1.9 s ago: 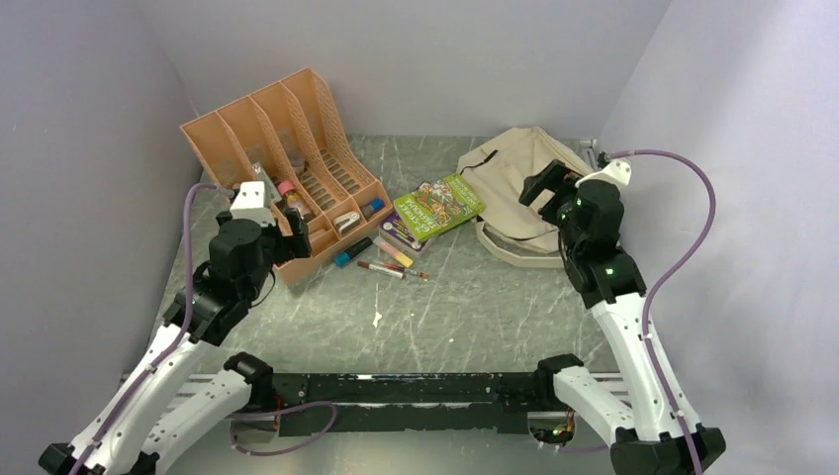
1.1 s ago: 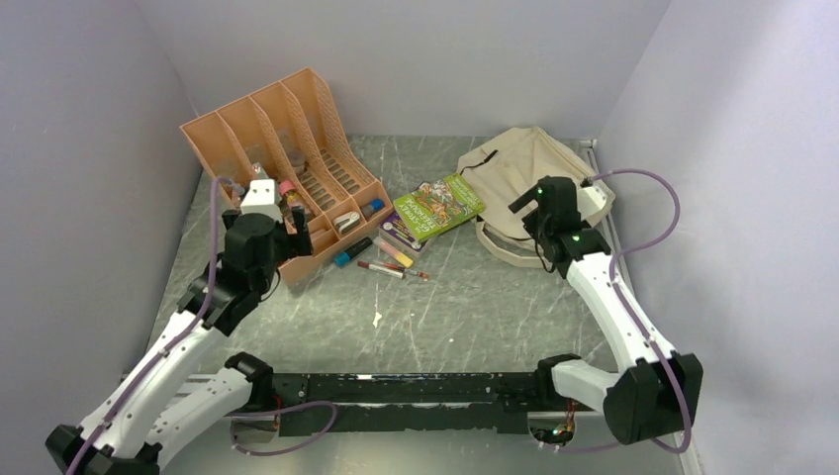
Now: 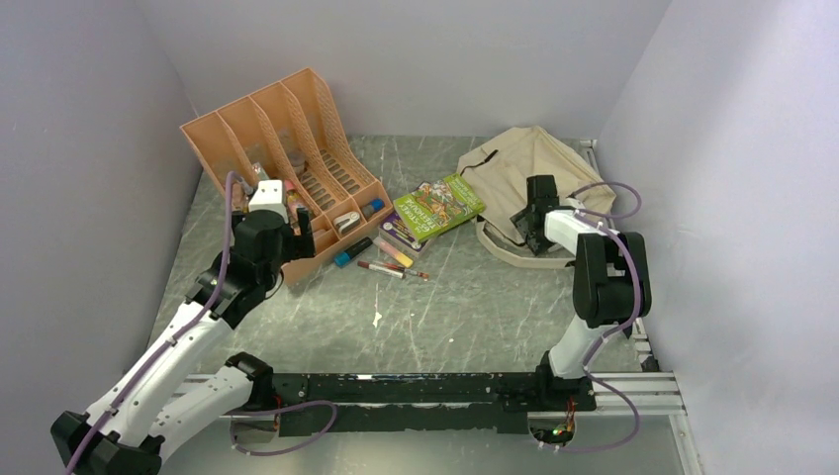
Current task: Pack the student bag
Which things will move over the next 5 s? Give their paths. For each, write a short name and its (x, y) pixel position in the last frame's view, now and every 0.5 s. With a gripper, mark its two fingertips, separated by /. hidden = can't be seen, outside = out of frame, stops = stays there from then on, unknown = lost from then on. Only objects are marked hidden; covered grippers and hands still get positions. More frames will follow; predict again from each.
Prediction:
beige backpack: (534, 192) (540, 184) (555, 182) (550, 189) (530, 202) (511, 216) (506, 222) (506, 225) stops
robot's left gripper: (265, 233)/(306, 230) (281, 224)/(320, 219) (337, 197)/(367, 192) (355, 190)/(381, 185) (350, 200)/(375, 193) (366, 244)/(388, 235) (390, 242)/(414, 235) (351, 209)/(386, 210) (325, 208)/(362, 210) (324, 211)/(360, 213) (332, 216)/(366, 218)
robot's right gripper: (520, 227)/(532, 246) (547, 213)/(548, 214) (561, 179)/(562, 180) (585, 120)/(585, 121) (507, 172)/(507, 173) (481, 255)/(482, 257) (473, 251)/(497, 271) (466, 232)/(498, 241) (423, 222)/(460, 216) (437, 236)/(452, 231) (457, 224)/(458, 224)

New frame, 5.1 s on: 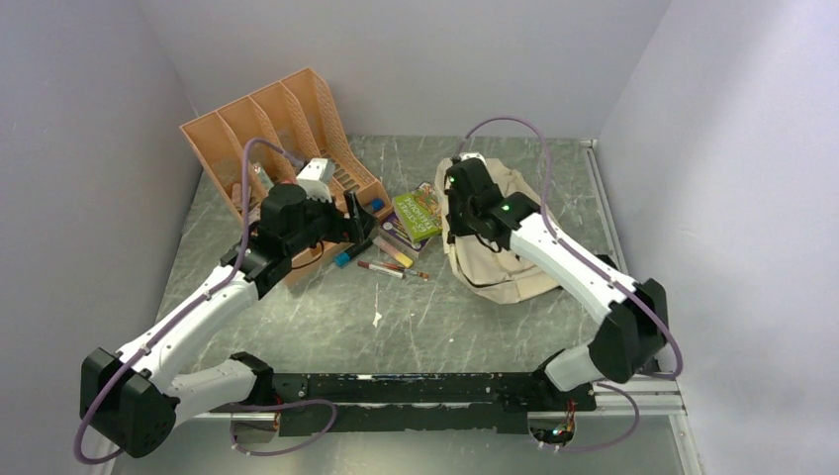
beige backpack: (503, 232) (485, 241) (484, 237) (483, 237) (476, 240) (467, 244) (463, 245) (464, 251) (466, 256) stops
robot's left gripper: (344, 214)/(376, 218) (387, 225)/(410, 235) (405, 237)/(424, 245) (421, 238)/(433, 242) (423, 243)/(424, 243) (406, 248)/(407, 249) (398, 252)/(399, 252) (400, 259)/(400, 259) (401, 266)/(402, 267) stops
robot's right gripper: (454, 224)/(454, 224) (434, 228)/(435, 228) (433, 217)/(433, 217) (430, 219)/(430, 220) (436, 216)/(452, 221) (458, 220)/(480, 226) (449, 242)/(468, 248) (449, 206)/(465, 218) (442, 195)/(450, 204) (434, 196)/(439, 203) (437, 191)/(440, 195)

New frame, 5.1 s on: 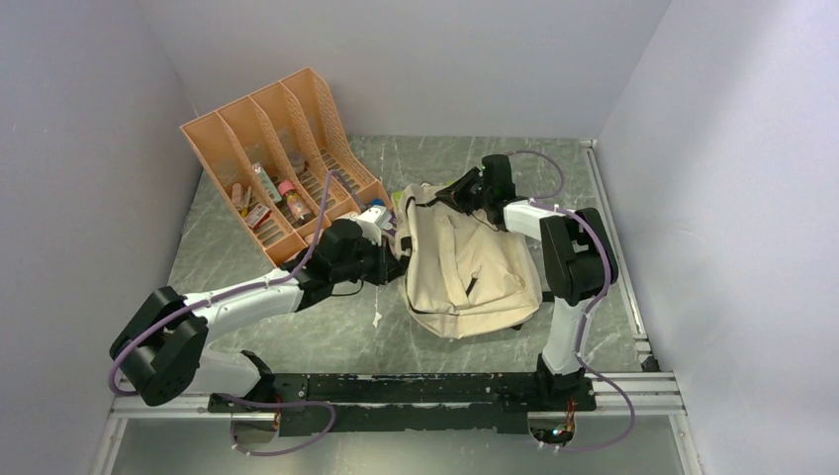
beige backpack: (468, 261) (467, 261) (466, 262) (464, 262) (461, 262) (456, 257) (456, 248) (463, 248) (468, 250) stops
robot's left gripper: (404, 270)/(405, 270) (403, 271)/(404, 271) (401, 272)/(402, 272) (402, 273)/(402, 273) (403, 275)/(404, 275) (380, 275)/(381, 276) (351, 251)/(369, 259) (372, 197)/(398, 215) (440, 193)/(462, 224) (455, 171)/(478, 193) (469, 168)/(485, 182)
robot's right gripper: (437, 194)/(439, 196) (433, 185)/(434, 185) (431, 174)/(431, 174) (418, 180)/(418, 180) (406, 179)/(406, 179) (445, 155)/(445, 156) (452, 153)/(453, 153) (462, 159)/(462, 159) (473, 159)/(473, 159) stops

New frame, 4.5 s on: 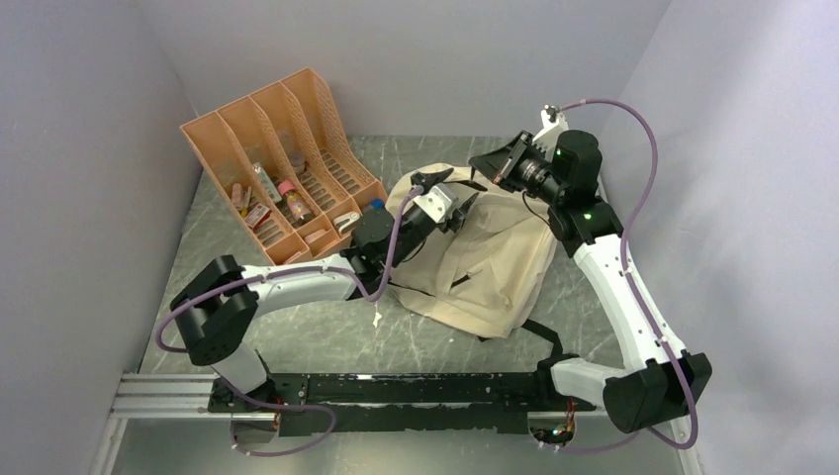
robot's left gripper: (457, 171)/(480, 193) (470, 168)/(485, 182) (478, 170)/(479, 171) (479, 176)/(479, 176) (474, 177)/(474, 177) (476, 180)/(476, 180) (476, 182)/(476, 182) (477, 184)/(477, 185) (476, 182)/(476, 182) (442, 165)/(442, 165) (403, 172)/(403, 172)
robot's right gripper: (472, 160)/(472, 160) (471, 162)/(472, 162) (472, 163)/(473, 163) (489, 160)/(501, 165) (495, 195)/(514, 200) (482, 199)/(508, 184) (469, 217)/(483, 189) (464, 208)/(478, 185) (470, 193)/(471, 192) (480, 183)/(481, 183) (492, 179)/(493, 179)

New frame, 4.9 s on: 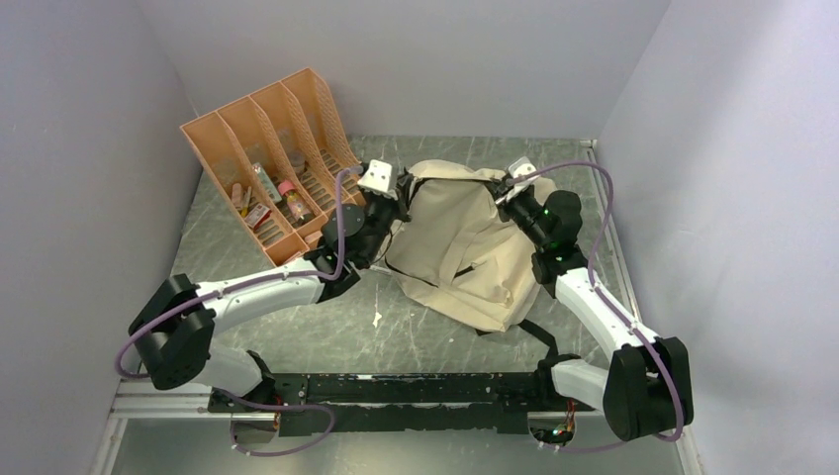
robot's left gripper: (410, 171)/(410, 171) (386, 173)/(386, 173) (392, 168)/(402, 171) (389, 163)/(412, 176) (405, 187)/(425, 200) (410, 185)/(426, 195) (413, 181)/(423, 187) (412, 185)/(423, 192) (417, 190)/(417, 190) (423, 167)/(423, 167) (418, 188)/(418, 188)
robot's right gripper: (490, 179)/(490, 179) (512, 183)/(512, 182) stops

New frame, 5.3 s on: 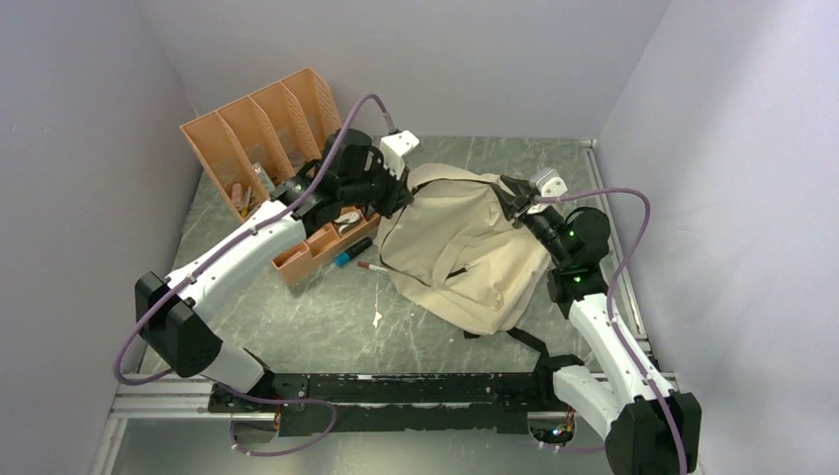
beige backpack: (468, 247) (451, 271) (451, 272) (451, 273) (451, 273) (451, 273) (449, 257) (463, 237) (470, 231) (476, 246) (475, 253)
robot's left gripper: (413, 199)/(413, 199) (399, 222)/(399, 222) (389, 231)/(389, 231) (389, 231)/(389, 231) (389, 230)/(389, 230) (387, 230)/(387, 230) (382, 221)/(382, 221) (385, 228)/(385, 228) (385, 233)/(385, 233) (401, 252)/(401, 252) (401, 261)/(401, 261)
robot's right gripper: (492, 182)/(500, 176) (447, 199)/(455, 183) (402, 210)/(403, 192) (395, 208)/(396, 191) (394, 216)/(394, 201) (393, 206)/(393, 206) (419, 176)/(419, 175) (465, 139)/(465, 139) (515, 134)/(516, 134) (508, 155)/(508, 155) (481, 172)/(495, 166)

